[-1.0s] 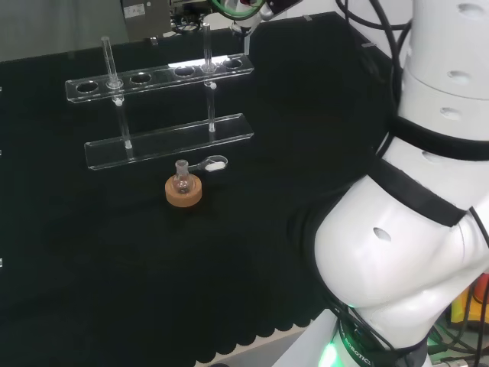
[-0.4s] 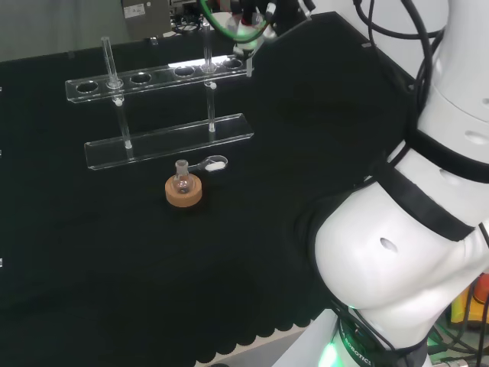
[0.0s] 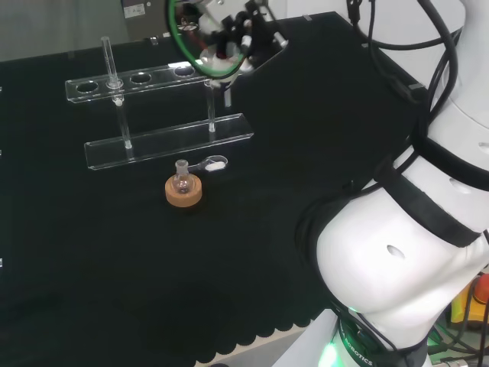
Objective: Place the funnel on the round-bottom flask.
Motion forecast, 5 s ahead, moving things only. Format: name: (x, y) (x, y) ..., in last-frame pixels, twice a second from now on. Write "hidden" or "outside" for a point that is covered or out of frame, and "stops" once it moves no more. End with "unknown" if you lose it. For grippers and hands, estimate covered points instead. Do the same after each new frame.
translucent plastic funnel: (223, 75) (207, 98) (195, 110) (185, 120) (176, 125) (173, 130) (173, 134) (175, 135) (175, 137) (176, 139) (178, 141)
robot's hand: (220, 68) (200, 94) (191, 104) (179, 114) (172, 116) (168, 127) (168, 126) (171, 130) (170, 131) (171, 133) (172, 137)

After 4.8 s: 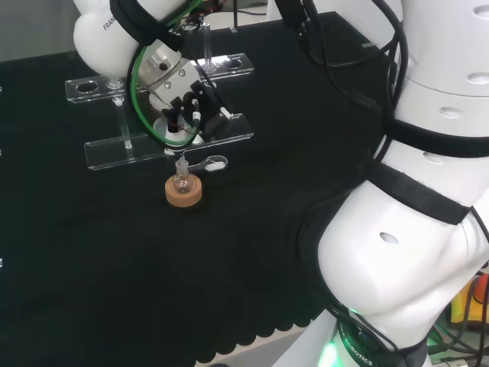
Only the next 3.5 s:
translucent plastic funnel: (177, 140) (178, 144) (179, 147) (180, 148) (183, 149) stops
robot's hand: (172, 135) (172, 140) (171, 143) (173, 146) (173, 139) (159, 136) (156, 121) unknown

